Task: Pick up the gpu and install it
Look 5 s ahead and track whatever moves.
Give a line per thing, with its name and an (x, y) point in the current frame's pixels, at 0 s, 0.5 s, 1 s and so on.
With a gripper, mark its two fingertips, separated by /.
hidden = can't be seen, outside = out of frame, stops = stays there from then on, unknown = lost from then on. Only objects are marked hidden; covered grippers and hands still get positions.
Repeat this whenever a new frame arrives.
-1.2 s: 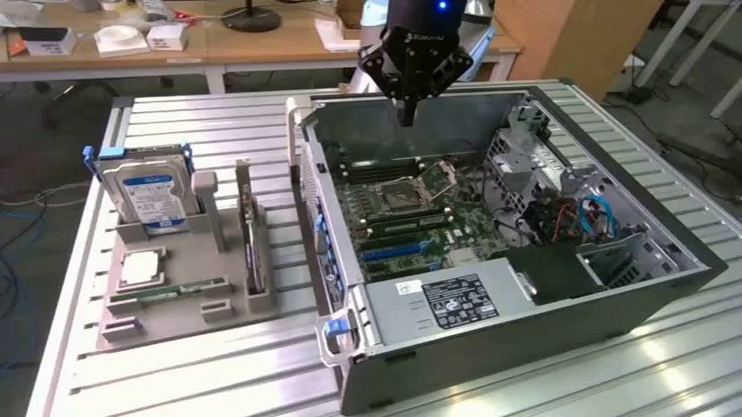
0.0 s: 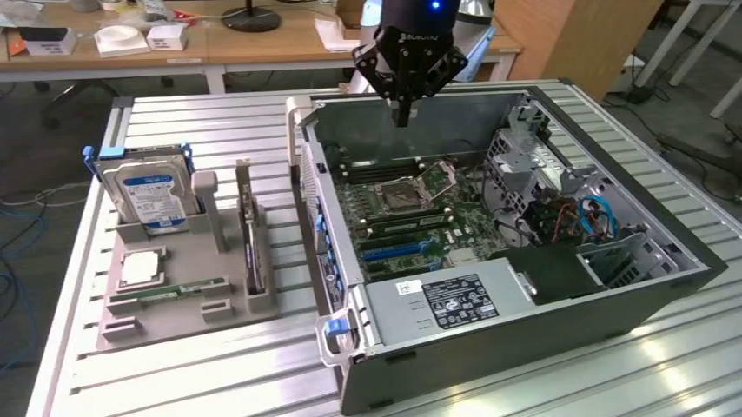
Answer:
gripper: (397, 123)/(397, 123) (387, 124)/(387, 124) (379, 124)/(379, 124) (369, 125)/(369, 125) (360, 126)/(360, 126) (351, 127)/(351, 127) (343, 127)/(343, 127) (335, 128)/(335, 128) (327, 129)/(326, 129) (317, 130)/(316, 130) (307, 131)/(307, 131)

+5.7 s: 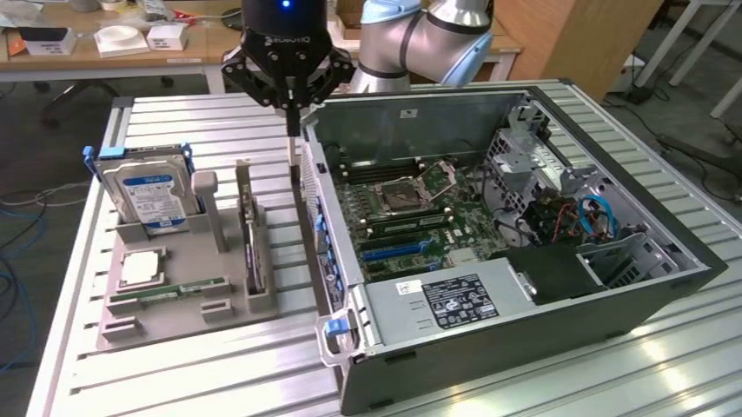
gripper: (294, 133)/(294, 133) (286, 133)/(286, 133) (278, 134)/(278, 134) (270, 135)/(270, 135) (263, 136)/(263, 136) (255, 137)/(255, 137) (246, 138)/(246, 138) (238, 139)/(238, 139) (230, 139)/(230, 139) stops

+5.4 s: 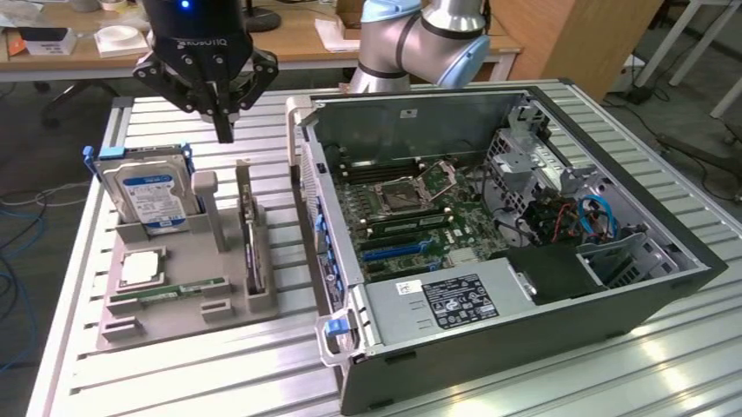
gripper: (228, 139)/(227, 139) (237, 139)/(219, 140) (242, 138)/(213, 140) (245, 138)/(209, 141) (245, 140)/(209, 143) (245, 145)/(209, 148) (246, 148)/(209, 152) (246, 154)/(210, 157) (247, 160)/(211, 163) (248, 165)/(212, 168) (249, 169)/(212, 172)

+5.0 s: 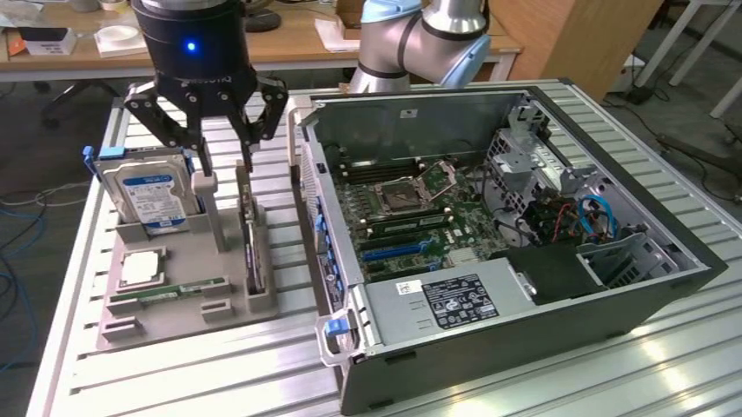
gripper: (249, 169)/(212, 172) (249, 174)/(214, 178) (250, 178)/(214, 182) (251, 182)/(216, 186) (252, 187)/(217, 191) (252, 193)/(218, 197) (253, 197)/(219, 201) (254, 201)/(220, 205) (254, 205)/(221, 209) stops

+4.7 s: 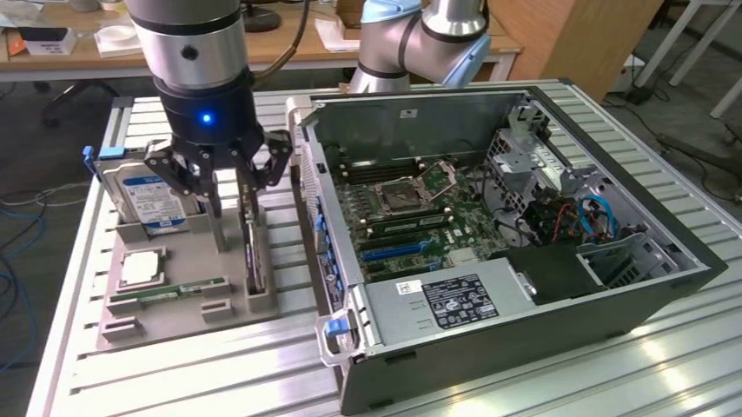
gripper: (255, 209)/(222, 213) (256, 210)/(223, 215) (258, 212)/(225, 217) (259, 215)/(226, 220) (260, 219)/(227, 224) (260, 222)/(228, 227) (261, 226)/(229, 231) (261, 229)/(229, 234) (262, 232)/(230, 237) (262, 235)/(231, 240) (263, 238)/(231, 243)

